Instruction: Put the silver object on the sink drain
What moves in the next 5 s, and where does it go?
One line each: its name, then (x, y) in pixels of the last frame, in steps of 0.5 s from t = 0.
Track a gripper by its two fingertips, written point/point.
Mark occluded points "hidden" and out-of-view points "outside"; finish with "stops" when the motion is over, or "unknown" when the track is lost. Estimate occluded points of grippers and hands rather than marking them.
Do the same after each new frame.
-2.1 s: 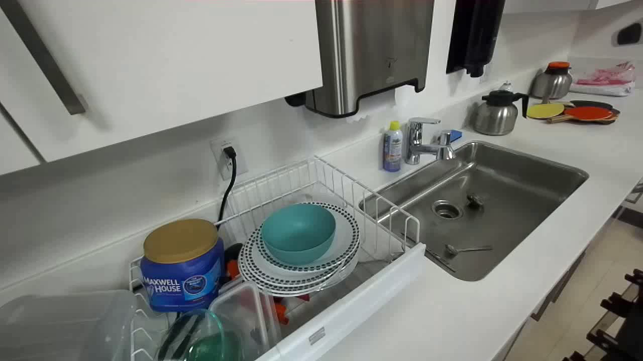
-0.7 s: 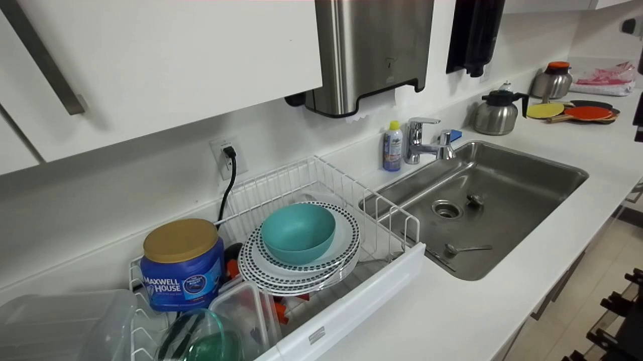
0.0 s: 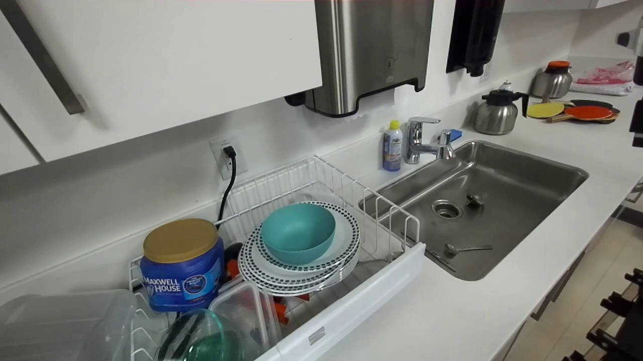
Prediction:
gripper: outside/(639, 146) (606, 127)/(603, 147) (582, 134)/(586, 153) (563, 137)/(561, 156) (530, 153)/(522, 168) (517, 162)/(507, 175) (512, 171)/(503, 183) (499, 173)/(489, 185) (490, 177)/(479, 188) (487, 184)/(478, 192) (482, 186)/(473, 192)

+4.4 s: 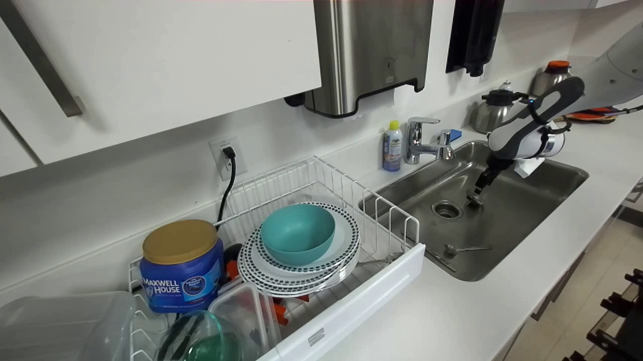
silver sink strainer: (474, 202) (474, 201) (474, 201) (473, 200) (464, 198) (456, 196) (438, 195) (438, 203) (441, 208) stops
gripper: (488, 183)/(478, 192) (484, 186)/(474, 192) (476, 187)/(467, 192) (470, 191)/(462, 195) (464, 194)/(463, 194) (455, 196)/(454, 196) (437, 196)/(437, 197) (437, 205)/(437, 206) (441, 209)/(440, 210) (447, 209)/(447, 210) (450, 210)/(450, 211)

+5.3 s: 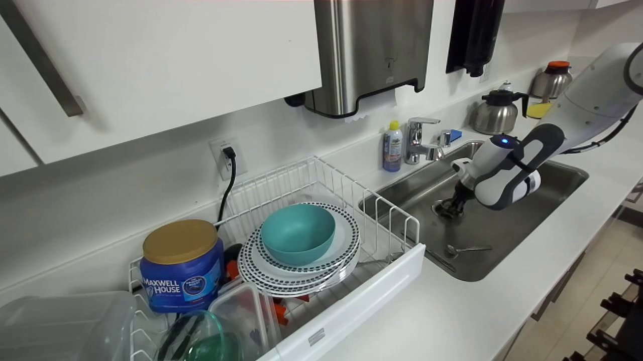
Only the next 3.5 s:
gripper: (451, 210)/(450, 211) (449, 212)/(449, 212) (449, 212)/(448, 213) (446, 212)/(446, 213) (444, 213)/(444, 213) (444, 209)/(443, 214) (442, 200)/(439, 214) (448, 195)/(444, 210)

